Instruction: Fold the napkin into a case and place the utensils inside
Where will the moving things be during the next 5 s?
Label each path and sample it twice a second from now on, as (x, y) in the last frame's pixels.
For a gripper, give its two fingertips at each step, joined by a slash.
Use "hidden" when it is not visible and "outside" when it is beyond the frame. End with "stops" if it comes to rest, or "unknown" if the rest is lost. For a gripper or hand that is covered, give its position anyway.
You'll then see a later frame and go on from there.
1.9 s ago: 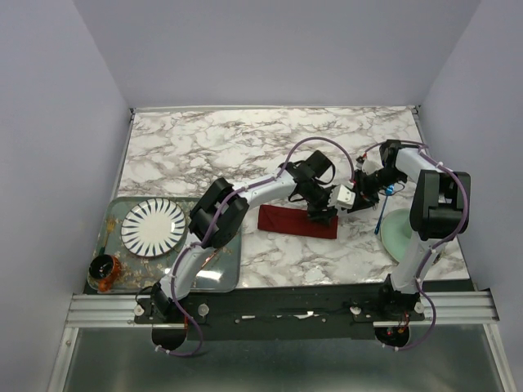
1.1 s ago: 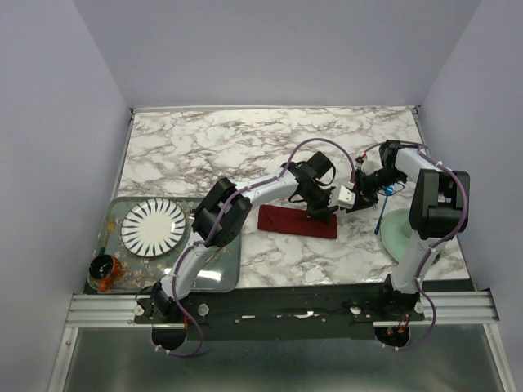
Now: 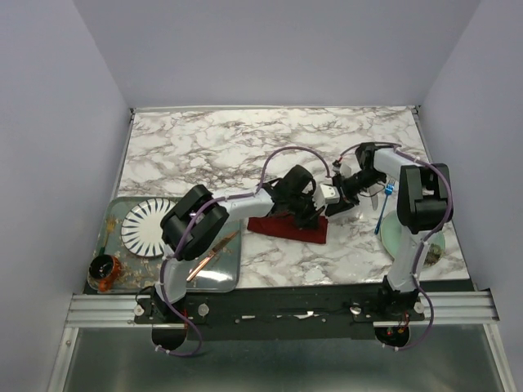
robot's left gripper: (318, 227)/(318, 227) (319, 226)/(319, 226) (320, 222)/(320, 222) (317, 222)/(317, 222) (310, 228)/(310, 228) (309, 226)/(309, 226) (308, 225)/(308, 225) stops
robot's right gripper: (326, 213)/(328, 214) (320, 218)/(321, 218) (321, 218)/(322, 218) (322, 219)/(323, 219) (322, 219)/(323, 219) (321, 213)/(323, 213) (317, 213)/(318, 213) (317, 211)/(317, 211) (318, 212)/(319, 212) (315, 220)/(316, 217) (311, 222)/(313, 218)

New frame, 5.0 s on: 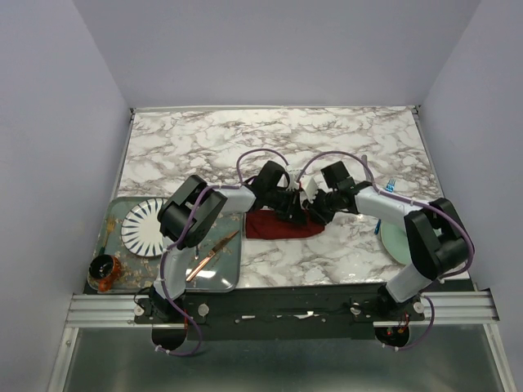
robot's left gripper: (305, 223)/(305, 223) (305, 222)/(305, 222) (305, 221)/(305, 221) (306, 217)/(306, 217) (307, 214)/(308, 214) (291, 202)/(299, 202) (310, 217)/(310, 217) (314, 221)/(314, 221) (315, 222)/(315, 222) (317, 219)/(317, 219) (287, 208)/(295, 208)
robot's right gripper: (311, 221)/(313, 218) (313, 216)/(313, 216) (316, 211)/(316, 211) (315, 213)/(315, 213) (316, 212)/(316, 212) (319, 212)/(319, 212) (320, 215)/(320, 215) (320, 216)/(320, 216) (320, 215)/(320, 215) (320, 221)/(320, 221) (321, 221)/(321, 221)

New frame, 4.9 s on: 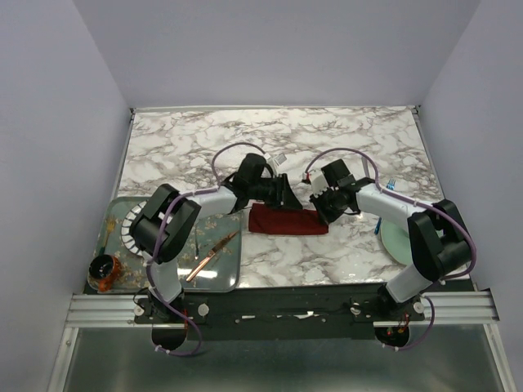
robot's left gripper: (298, 208)/(303, 207) (283, 212)/(292, 214) (283, 197)/(285, 209) (294, 215)/(293, 226) (301, 217)/(301, 223) (310, 223)/(312, 231) (309, 223)/(312, 232) (311, 225)/(312, 226) (314, 223)/(314, 223) (308, 218)/(310, 226) (300, 219)/(311, 226)
robot's right gripper: (321, 221)/(321, 221) (321, 223)/(322, 222) (313, 208)/(319, 204) (311, 213)/(314, 211) (313, 213)/(316, 211) (318, 217)/(319, 217) stops

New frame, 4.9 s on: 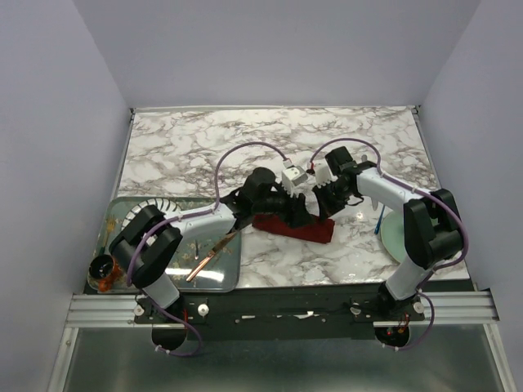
robot's left gripper: (306, 210)/(315, 221) (311, 223)/(318, 224) (320, 230)/(329, 227) (321, 229)/(330, 225) (321, 228)/(330, 225) (321, 228)/(330, 225) (321, 228)/(330, 225) (321, 227)/(330, 224) (325, 224)/(334, 221) stops
robot's right gripper: (322, 218)/(322, 218) (321, 218)/(321, 218) (320, 218)/(320, 218) (320, 219)/(320, 219) (321, 219)/(327, 217) (324, 224)/(325, 224) (333, 215)/(337, 215) (329, 221)/(332, 222) stops

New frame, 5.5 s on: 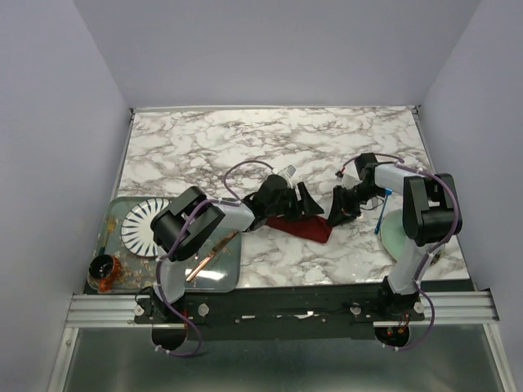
robot's left gripper: (311, 215)/(323, 211) (310, 220)/(322, 217) (317, 226)/(328, 222) stops

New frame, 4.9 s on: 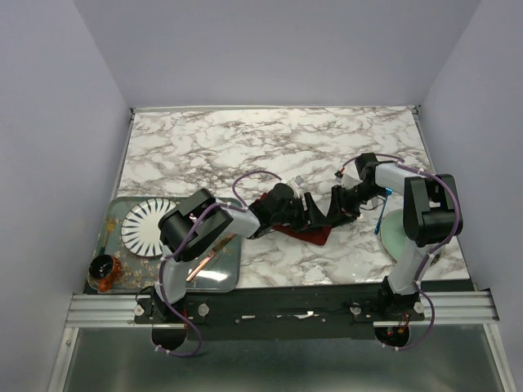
dark red napkin: (294, 220) (294, 220) (293, 220) (292, 219) (290, 217) (290, 218) (290, 222) (290, 229) stops
robot's left gripper: (320, 228)/(330, 223) (324, 227)/(334, 222) (321, 222)/(333, 217) (286, 186)/(297, 185) (262, 182)/(267, 196) (281, 205)/(281, 219) (284, 215)/(283, 227) (285, 220)/(284, 229) (289, 219)/(288, 228) (287, 227)/(287, 235) (288, 231)/(288, 231)
robot's right gripper: (325, 224)/(330, 226) (325, 224)/(330, 226) (326, 225)/(332, 227) (325, 219)/(331, 219) (302, 184)/(309, 183) (290, 197)/(292, 197) (290, 214)/(291, 214) (290, 216)/(291, 216) stops

